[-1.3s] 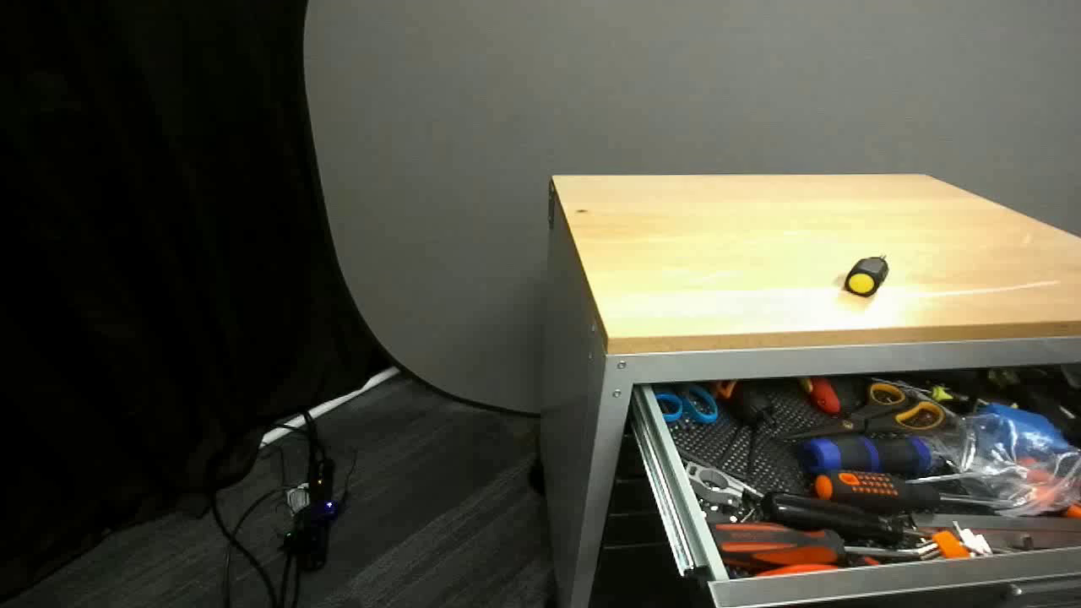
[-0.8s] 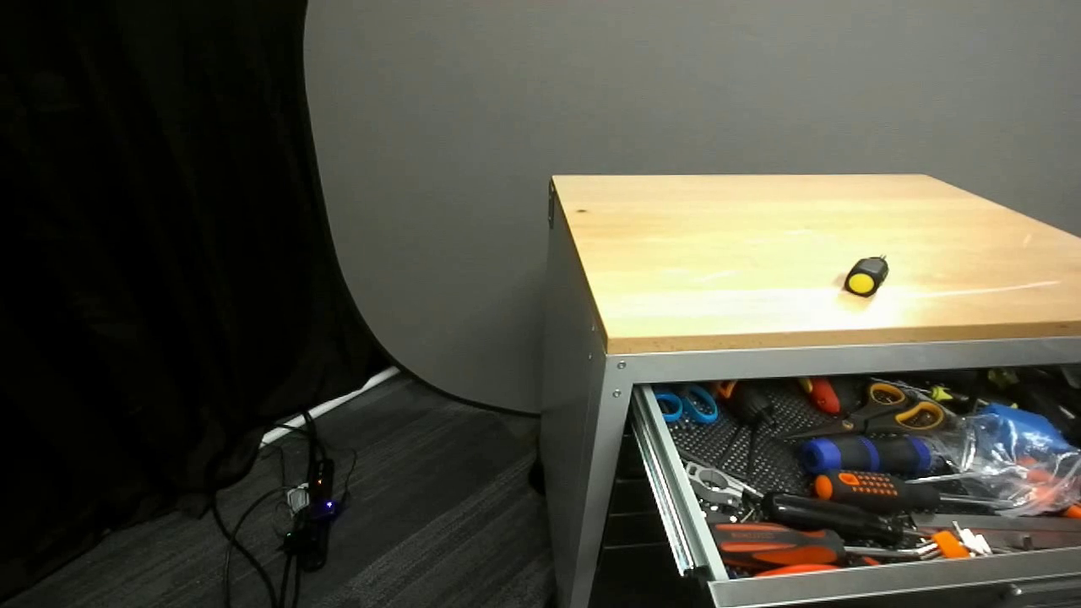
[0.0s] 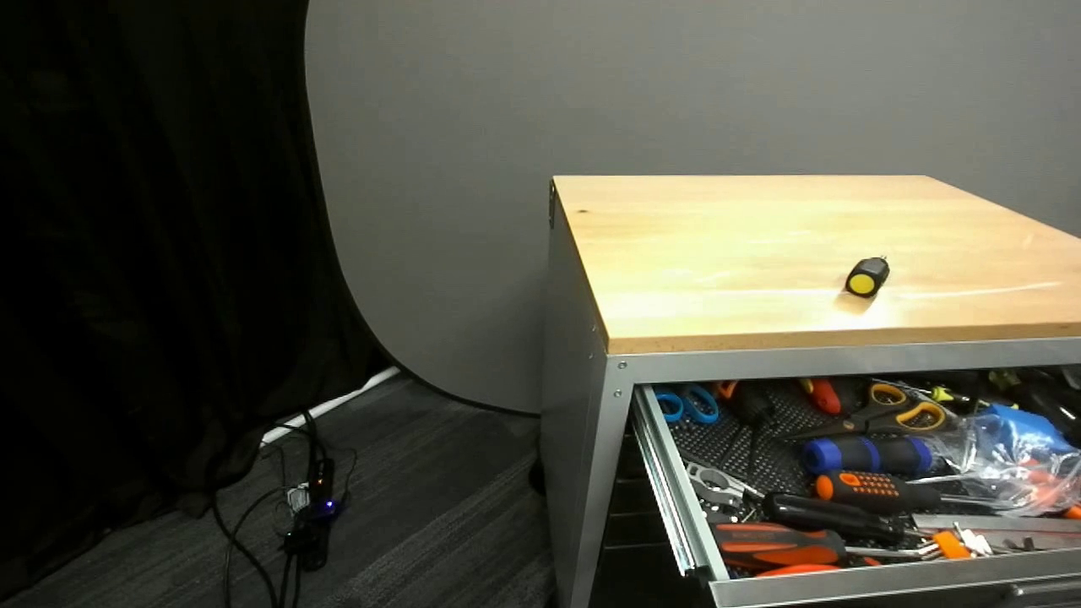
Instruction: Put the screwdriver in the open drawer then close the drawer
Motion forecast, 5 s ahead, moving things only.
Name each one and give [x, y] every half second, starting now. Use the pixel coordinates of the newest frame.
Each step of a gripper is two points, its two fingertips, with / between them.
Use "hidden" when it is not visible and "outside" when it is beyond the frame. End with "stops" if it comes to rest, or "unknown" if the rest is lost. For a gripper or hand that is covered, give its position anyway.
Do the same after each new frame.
black and yellow stubby screwdriver: [867, 275] [867, 275] [866, 275] [870, 279] [945, 338] [1020, 396] [1037, 430] [1024, 453] [1012, 475] [1001, 470] [971, 444]
metal tool drawer: [904, 503] [904, 503] [904, 503] [904, 503] [904, 503] [904, 503] [904, 503] [904, 503] [904, 503] [900, 497] [888, 477]
gripper: outside [943, 252]/[841, 219] [913, 259]/[826, 233] [883, 284]/[844, 272] [929, 305]/[891, 299] [1064, 358]/[1020, 359] outside outside outside outside outside

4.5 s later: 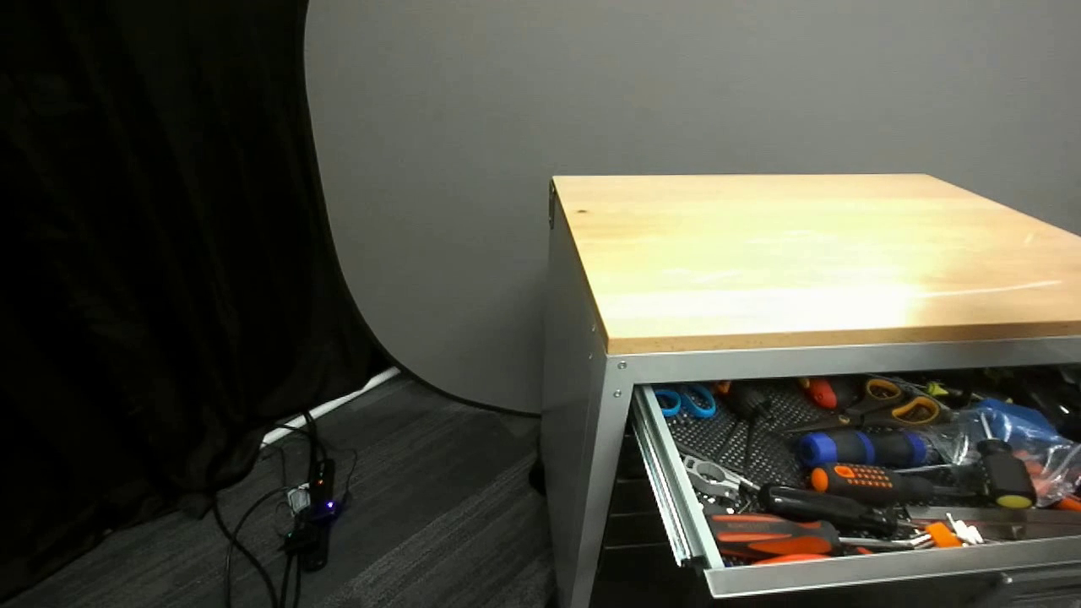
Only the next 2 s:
black and yellow stubby screwdriver: [1003, 471] [974, 448] [919, 399] hidden hidden
metal tool drawer: [900, 498] [889, 479] [870, 449] [860, 435] [851, 422]
gripper: outside outside [1054, 484]/[1038, 481] [980, 438]/[968, 435] [967, 441]/[954, 437]

